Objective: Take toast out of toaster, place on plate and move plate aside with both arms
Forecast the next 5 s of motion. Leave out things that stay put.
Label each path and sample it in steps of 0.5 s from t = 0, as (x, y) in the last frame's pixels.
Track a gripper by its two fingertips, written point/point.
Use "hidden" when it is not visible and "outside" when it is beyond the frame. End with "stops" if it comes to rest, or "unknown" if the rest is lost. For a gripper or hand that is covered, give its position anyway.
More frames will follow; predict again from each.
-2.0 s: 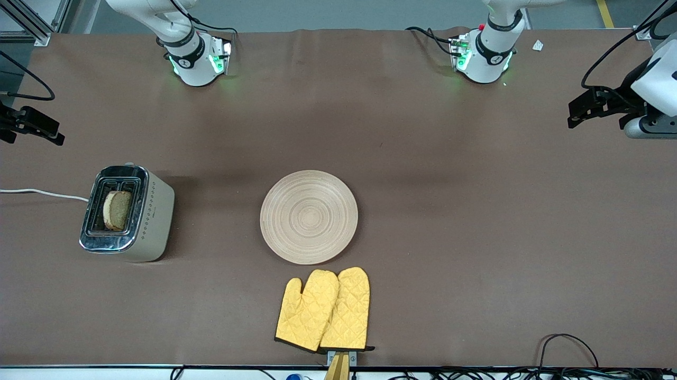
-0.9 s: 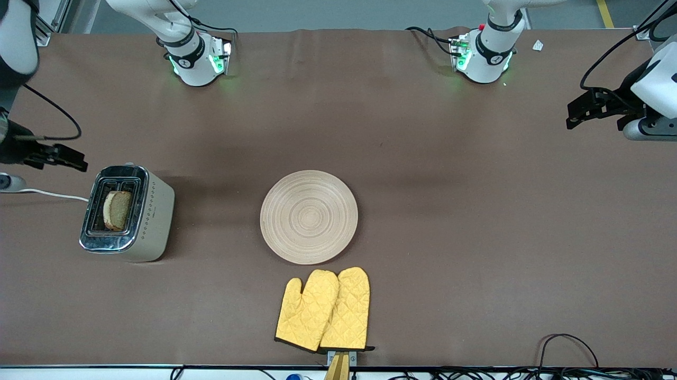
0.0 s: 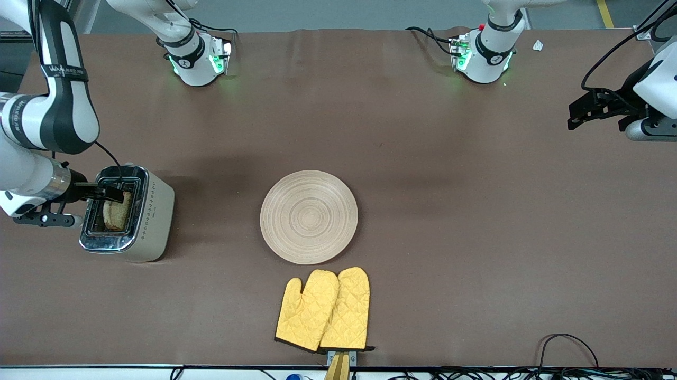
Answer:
slice of toast: (120, 211) (120, 211) (118, 207) (132, 194) (200, 198) (266, 202) (306, 209) (301, 211) (294, 209) stops
robot's left gripper: (571, 126)/(618, 127) (571, 128)/(618, 129) (571, 128)/(618, 129) (572, 128)/(618, 129) (571, 128)/(618, 129) (572, 128)/(618, 129) (572, 128)/(619, 129) (572, 128)/(619, 129) (572, 128)/(618, 129) (569, 128)/(616, 129) (533, 131)/(571, 138)
robot's right gripper: (86, 197)/(119, 199) (100, 203)/(124, 204) (109, 202)/(114, 202) (114, 181)/(119, 181) (195, 190)/(198, 190) (281, 192)/(285, 192) (296, 203)/(299, 203) (288, 203)/(291, 203) (272, 206)/(282, 206) (239, 210)/(263, 206) (169, 215)/(198, 209)

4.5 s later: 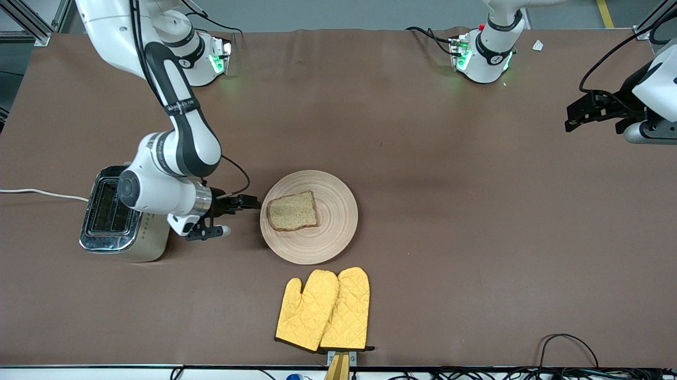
slice of toast: (292, 211) (292, 211) (292, 211) (292, 211) (292, 211) (292, 211) (292, 211) (292, 211) (314, 214) (387, 221) (452, 228)
round wooden plate: (309, 216) (309, 216) (309, 216) (309, 216) (309, 216) (309, 216) (309, 217) (309, 217) (332, 220) (407, 227) (474, 233)
robot's left gripper: (569, 127)/(615, 129) (529, 134)/(567, 141) (457, 193)/(482, 206) (398, 221)/(412, 234) (352, 214)/(364, 222) (348, 212)/(357, 217) (347, 211)/(349, 212) (346, 212)/(348, 213) (357, 218)/(358, 218) (450, 223)/(450, 224) (522, 222)/(522, 222)
robot's right gripper: (236, 211)/(260, 206) (162, 214)/(191, 209) (78, 212)/(109, 206) (37, 174)/(72, 175) (32, 152)/(71, 153) (32, 147)/(72, 146) stops

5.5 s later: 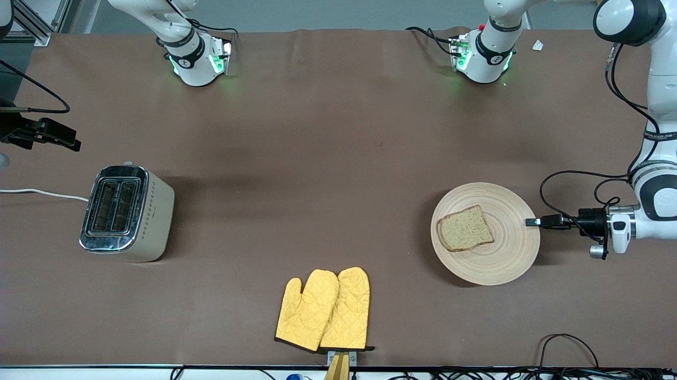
slice of toast: (464, 228) (475, 233) stops
robot's left gripper: (526, 223)/(526, 224) (536, 231)/(537, 232) (555, 230)/(565, 239) (584, 214)/(609, 225) (567, 186)/(605, 192) (581, 176)/(623, 180) (589, 163)/(638, 168) (570, 139)/(620, 139) (561, 122)/(609, 119) stops

